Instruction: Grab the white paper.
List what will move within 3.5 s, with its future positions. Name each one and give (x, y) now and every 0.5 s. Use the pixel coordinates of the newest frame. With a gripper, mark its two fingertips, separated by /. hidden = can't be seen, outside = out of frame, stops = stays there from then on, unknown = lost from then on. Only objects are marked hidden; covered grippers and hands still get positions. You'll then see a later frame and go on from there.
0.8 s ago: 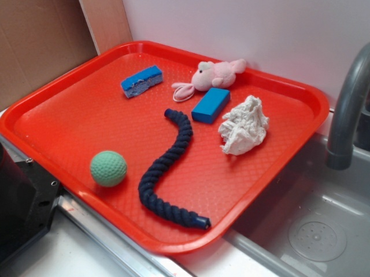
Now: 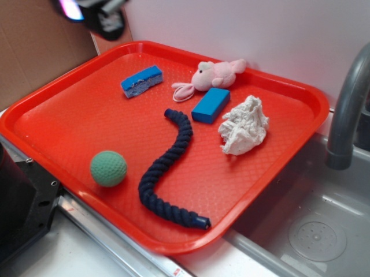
crumpled white paper: (244, 126) (244, 126) (242, 128) (239, 130) (231, 129) (200, 93) (98, 6) (51, 3)
robot's right gripper: (88, 18)/(116, 29) (194, 54)/(222, 73) (237, 88)/(266, 114) (242, 116)/(267, 143) (236, 130)/(249, 143) (204, 88)/(213, 94) outside/(113, 1) outside

